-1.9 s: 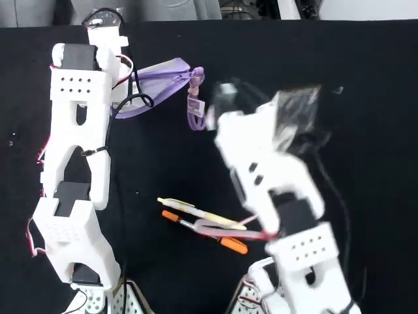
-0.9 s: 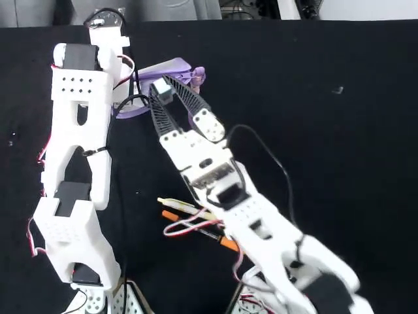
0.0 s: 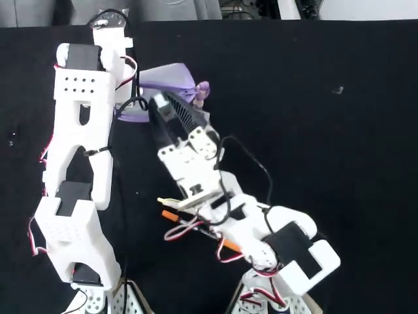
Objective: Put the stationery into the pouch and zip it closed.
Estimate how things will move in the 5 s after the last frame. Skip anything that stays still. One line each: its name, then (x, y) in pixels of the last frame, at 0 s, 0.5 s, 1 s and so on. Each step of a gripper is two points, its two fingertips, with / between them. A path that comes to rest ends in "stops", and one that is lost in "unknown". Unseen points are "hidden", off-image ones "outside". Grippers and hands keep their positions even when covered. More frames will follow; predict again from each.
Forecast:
purple mesh zipper pouch: (157, 93) (157, 92) (150, 88) (137, 87) (126, 86) (120, 85) (118, 84) (118, 84) (118, 84) (125, 83) (135, 82)
green and white eraser: (164, 107) (168, 121) (185, 147) (195, 145) (198, 143) hidden hidden (202, 145) (203, 146) (200, 133) (210, 109)
left gripper: (118, 102)/(122, 102) (120, 103)/(124, 103) (113, 102)/(117, 102) (99, 101)/(103, 101) (83, 100)/(87, 100) (74, 99)/(78, 99) (72, 99)/(76, 99) (71, 99)/(75, 99) (71, 99)/(75, 99) (81, 98)/(85, 98) (94, 98)/(98, 98)
right gripper: (151, 99)/(163, 91) (158, 125)/(168, 116) (163, 127)/(167, 122) (182, 120)/(198, 110) (192, 111)/(221, 104) (190, 125)/(222, 120) (190, 138)/(217, 135) (193, 141)/(215, 141) (195, 140)/(212, 143) (194, 129)/(208, 130) (202, 107)/(218, 107)

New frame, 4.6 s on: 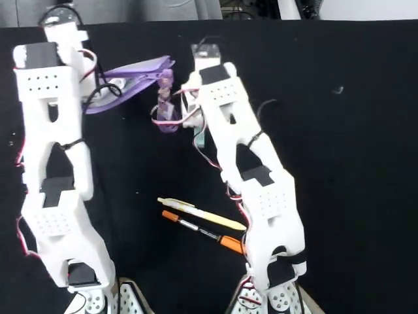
purple mesh zipper pouch: (127, 83) (138, 82) (148, 80) (167, 96) (174, 97) (183, 96) (183, 96) (183, 96) (182, 96) (179, 97) (179, 98)
green and white eraser: (199, 130) (213, 104) (226, 77) (238, 75) (234, 70) (184, 84) (184, 98) (181, 104) (177, 100) (176, 90) (184, 90)
left gripper: (83, 98)/(87, 98) (97, 98)/(101, 98) (112, 98)/(116, 98) (125, 96)/(129, 96) (134, 97)/(138, 97) (141, 97)/(145, 97) (141, 97)/(145, 97) (141, 98)/(145, 98) (140, 97)/(144, 97) stops
right gripper: (194, 126)/(207, 126) (204, 102)/(221, 102) (213, 77)/(234, 78) (224, 78)/(247, 77) (221, 71)/(246, 71) (172, 85)/(193, 78) (173, 97)/(191, 88) (169, 104)/(185, 93) (164, 103)/(180, 90) (164, 92)/(179, 80) (172, 92)/(187, 80)

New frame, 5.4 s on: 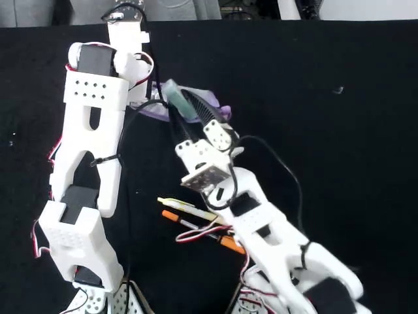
purple mesh zipper pouch: (178, 103) (174, 106) (174, 101) (172, 92) (172, 83) (173, 85) (172, 90) (171, 103) (170, 98) hidden hidden
green and white eraser: (180, 100) (174, 109) (172, 110) (167, 105) (166, 93) hidden hidden hidden hidden hidden hidden
right gripper: (168, 103)/(182, 90) (163, 111)/(175, 97) (160, 113)/(173, 98) (157, 109)/(169, 94) (158, 98)/(167, 82) (167, 88)/(178, 74) (168, 90)/(180, 77) (157, 102)/(167, 89) (153, 103)/(164, 88) (150, 96)/(163, 78) (150, 98)/(168, 76)

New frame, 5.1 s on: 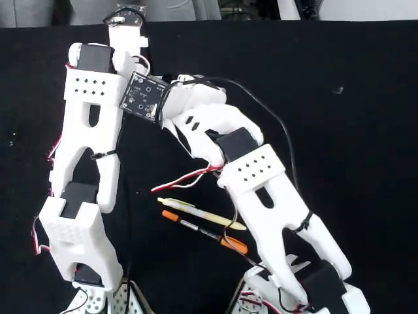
purple mesh zipper pouch: hidden (173, 97) (172, 96) (168, 96) (152, 94) (131, 92) (130, 94) (127, 98) (127, 99) (127, 99) (133, 98)
green and white eraser: hidden hidden hidden (170, 97) (150, 95) (128, 94) (126, 97) (122, 101) (122, 102) (123, 102) (128, 101)
yellow pen: (202, 214) (202, 214) (202, 214) (202, 214) (202, 214) (202, 214) (202, 214) (202, 213) (204, 209) (206, 206) (210, 186)
left gripper: (133, 101)/(137, 101) (137, 102)/(140, 102) (135, 101)/(138, 101) (133, 100)/(137, 100) (106, 96)/(110, 96) (86, 95)/(89, 95) (85, 97)/(88, 97) (80, 100)/(84, 100) (80, 101)/(84, 101) (80, 103)/(84, 103) (88, 104)/(92, 104)
right gripper: (150, 98)/(169, 76) (156, 103)/(187, 73) (161, 94)/(195, 56) (185, 79)/(229, 33) (238, 98)/(279, 61) (189, 139)/(217, 124) (180, 172)/(204, 153) (179, 199)/(201, 181) (185, 198)/(201, 184) (191, 197)/(201, 188) (198, 180)/(207, 173)

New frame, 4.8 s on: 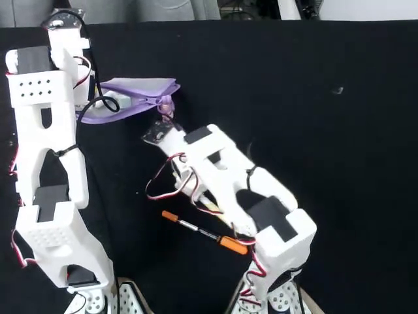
purple mesh zipper pouch: (127, 99) (142, 96) (155, 93) (164, 91) (161, 91) (161, 91) (161, 91) (161, 92) (161, 92) (158, 92) (152, 92)
green and white eraser: (123, 102) (136, 99) (148, 96) (155, 95) (152, 95) (152, 95) (152, 95) (152, 96) (152, 97) (151, 96) (146, 96)
yellow pen: (207, 203) (215, 161) (208, 129) (183, 117) (184, 116) (185, 103) (178, 97) (168, 93) (174, 95) (175, 100) (140, 103)
left gripper: (80, 103)/(84, 103) (100, 105)/(104, 105) (118, 108)/(122, 108) (129, 109)/(132, 109) (123, 107)/(127, 107) (123, 107)/(127, 107) (123, 108)/(127, 108) (123, 108)/(127, 108) (124, 109)/(128, 109) (121, 108)/(125, 108) (113, 106)/(117, 106)
right gripper: (194, 197)/(201, 190) (203, 156)/(215, 148) (196, 126)/(211, 116) (171, 117)/(187, 103) (173, 115)/(189, 105) (174, 105)/(192, 94) (169, 97)/(185, 89) (159, 92)/(175, 83) (163, 96)/(183, 86) (184, 101)/(215, 90) (204, 99)/(247, 84)

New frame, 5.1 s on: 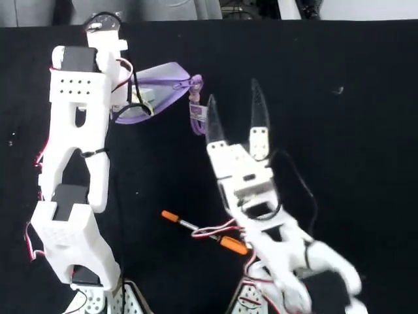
purple mesh zipper pouch: (152, 92) (147, 94) (141, 96) (135, 96) (129, 97) (125, 97) (121, 96) (116, 94) (115, 94) (120, 94) (129, 92)
green and white eraser: (146, 95) (143, 97) (139, 99) (133, 99) (126, 99) (122, 98) (118, 97) (112, 95) (111, 95) (115, 94) (124, 93)
yellow pen: (140, 103) (135, 104) (130, 105) (121, 105) (113, 106) (107, 105) (100, 104) (93, 104) (92, 103) (99, 104) (110, 103)
orange marker: (205, 232) (205, 232) (205, 232) (205, 232) (205, 232) hidden hidden (203, 229) (202, 220) (209, 191) (217, 140)
left gripper: (114, 105)/(118, 105) (108, 106)/(112, 106) (102, 107)/(106, 107) (92, 106)/(96, 106) (83, 106)/(87, 106) (77, 106)/(81, 106) (71, 105)/(75, 105) (64, 104)/(68, 104) (63, 104)/(67, 104) (71, 104)/(75, 104) (85, 104)/(89, 104)
right gripper: (212, 95)/(255, 79) (217, 121)/(255, 108) (217, 147)/(250, 136) (199, 177)/(225, 161) (181, 207)/(200, 187) (180, 222)/(196, 200) (184, 230)/(198, 210) (186, 227)/(194, 216) (188, 215)/(194, 209) (197, 186)/(206, 179) (206, 135)/(219, 128)

